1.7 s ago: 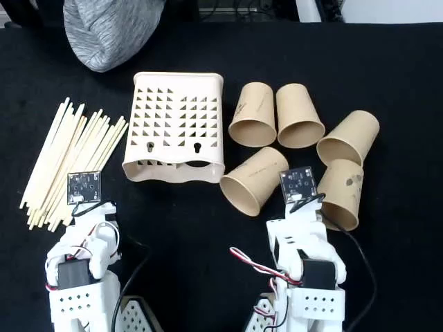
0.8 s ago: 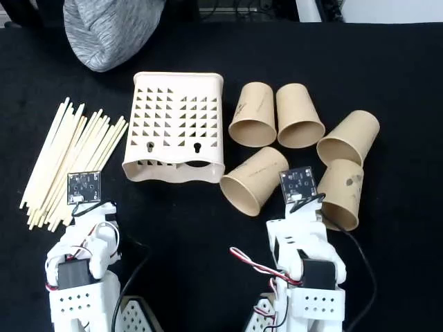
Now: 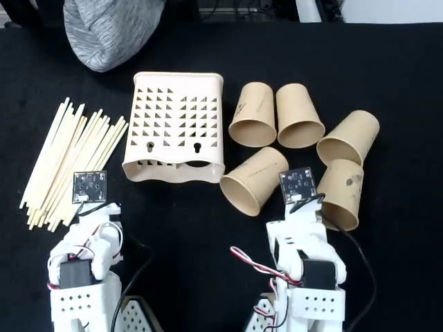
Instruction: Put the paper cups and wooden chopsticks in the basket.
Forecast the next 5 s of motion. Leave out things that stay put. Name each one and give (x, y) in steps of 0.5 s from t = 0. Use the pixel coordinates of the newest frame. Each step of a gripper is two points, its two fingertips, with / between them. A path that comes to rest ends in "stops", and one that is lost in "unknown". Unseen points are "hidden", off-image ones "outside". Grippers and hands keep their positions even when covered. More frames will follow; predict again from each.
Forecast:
beige plastic basket: (176, 127) (176, 127) (176, 127) (176, 120) (176, 119) (173, 140) (171, 159) stops
brown paper cup: (253, 181) (253, 181) (253, 181) (253, 181) (253, 181) (256, 180) (259, 180) (259, 182) (258, 185) (260, 186) (260, 161)
left gripper: (98, 201)/(105, 201) (101, 176)/(126, 182) (105, 152)/(147, 164) (122, 137)/(134, 143) (119, 118)/(128, 121) (110, 126)/(133, 126) (100, 135)/(139, 133) (82, 140)/(125, 133) (61, 151)/(105, 139) (44, 164)/(84, 148) (45, 181)/(67, 170)
right gripper: (291, 196)/(298, 194) (289, 198)/(296, 195) (286, 200)/(294, 196) (285, 201)/(293, 196) (285, 201)/(293, 196) (289, 209)/(311, 197) (282, 211)/(316, 186) (266, 201)/(295, 172) (265, 198)/(286, 176) (268, 192)/(284, 177) (280, 157)/(292, 151)

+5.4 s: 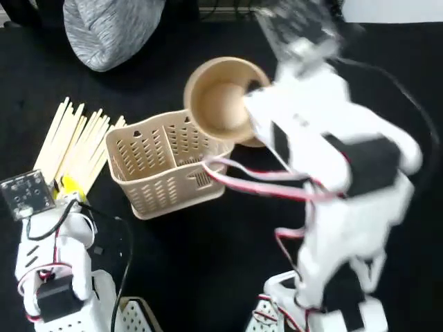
beige plastic basket: (170, 159) (163, 150) (167, 157) stops
brown paper cup: (227, 101) (194, 112) (193, 112) (195, 124) (197, 136) (195, 138) stops
brown paper cup: (253, 116) (253, 116) (253, 116) hidden hidden (253, 116) (253, 116) (251, 117) (245, 122) (258, 109) (248, 110)
left gripper: (55, 180)/(64, 176) (63, 186)/(73, 183) (63, 185)/(73, 181) (63, 185)/(73, 181) (64, 185)/(73, 181) (69, 184)/(77, 182) stops
right gripper: (250, 87)/(264, 83) (205, 100)/(217, 95) (206, 101)/(219, 97) (202, 111)/(215, 104) (202, 119)/(216, 109) (221, 109)/(242, 93) (259, 117)/(283, 91) (254, 135)/(271, 113) (254, 131)/(264, 123) (270, 116)/(281, 108) (262, 112)/(272, 104)

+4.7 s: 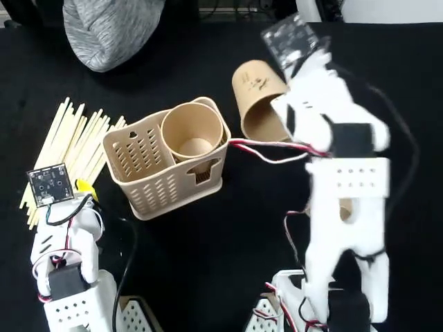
brown paper cup: (264, 102) (238, 116) (213, 129) (201, 134) (198, 135) (194, 135) stops
brown paper cup: hidden hidden (300, 116) (300, 116) (300, 116) (300, 116) (299, 116) (297, 118) (294, 120) (249, 133) (218, 142)
right gripper: (277, 108)/(287, 100) (252, 115)/(262, 107) (227, 122)/(238, 114) (230, 126)/(244, 114) (251, 129)/(270, 111) (272, 132)/(297, 108) (286, 135)/(312, 109) (295, 137)/(316, 113) (301, 124)/(311, 117) (261, 136)/(273, 126) (227, 139)/(239, 128)

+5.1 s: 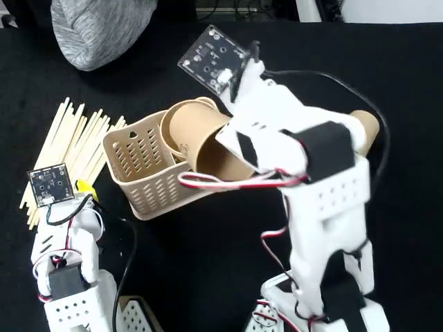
brown paper cup: (213, 143) (205, 130) (195, 129) stops
stained brown paper cup: hidden (339, 194) (339, 194) (339, 194) (339, 196) (338, 199) (327, 209) (285, 160) (224, 114) (213, 113) (209, 127)
right gripper: (221, 139)/(233, 128) (202, 126)/(229, 97) (190, 119)/(218, 86) (271, 142)/(302, 117) (317, 171)/(349, 148) (325, 199)/(355, 176) (324, 218)/(342, 204) (289, 159)/(304, 150) (233, 96)/(247, 89) (218, 103)/(232, 93) (213, 108)/(226, 98)

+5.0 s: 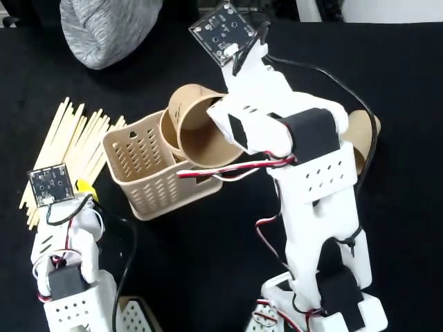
beige plastic basket: (168, 158) (168, 158) (167, 157) (171, 148) stops
brown paper cup: (194, 138) (194, 138) (193, 136) (197, 129) stops
brown paper cup: (193, 135) (193, 135) (192, 133) (197, 126) (194, 128) stops
brown paper cup: (192, 131) (192, 131) (191, 130) (197, 123) stops
stained brown paper cup: (209, 127) (204, 119) (192, 124) (196, 120) (193, 122) stops
brown paper cup: (350, 142) (350, 142) (350, 142) (350, 142) (350, 142) (350, 142) (350, 142) (345, 143) (316, 129) (219, 111) (195, 126)
right gripper: (213, 108)/(226, 98) (187, 104)/(231, 77) (195, 110)/(227, 89) (218, 112)/(234, 100) (217, 113)/(242, 93) (331, 131)/(360, 104) (339, 151)/(364, 118) (338, 149)/(358, 130) (327, 137)/(341, 128) (239, 95)/(254, 90) (205, 109)/(225, 98)

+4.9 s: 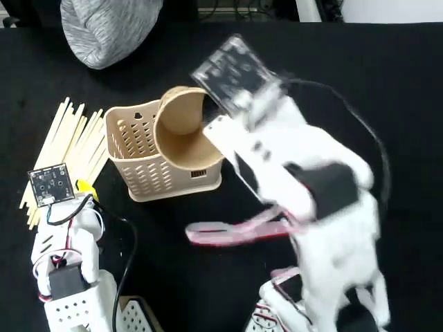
brown paper cup: (194, 125) (194, 125) (194, 125) (195, 130) (196, 134) (196, 133) (195, 127) stops
stained brown paper cup: (193, 122) (193, 122) (193, 122) (195, 127) (196, 132) (196, 131) (195, 125) stops
brown paper cup: (194, 128) (198, 119) (199, 116) (198, 122) (198, 128) (197, 128) (195, 122) stops
left gripper: (71, 182)/(78, 180) (71, 182)/(85, 178) (71, 182)/(85, 178) (71, 182)/(85, 178) (71, 182)/(85, 178) (71, 182)/(85, 178) (65, 181)/(83, 177) (50, 168)/(77, 168) (47, 148)/(78, 151) (60, 141)/(86, 146) (69, 136)/(82, 140)
right gripper: (206, 109)/(222, 100) (201, 112)/(237, 87) (181, 101)/(233, 77) (184, 110)/(231, 91) (188, 120)/(228, 105) (190, 117)/(230, 104) (232, 93)/(271, 83) (298, 100)/(325, 95) (302, 142)/(322, 138) (297, 158)/(315, 154) (297, 158)/(315, 154)

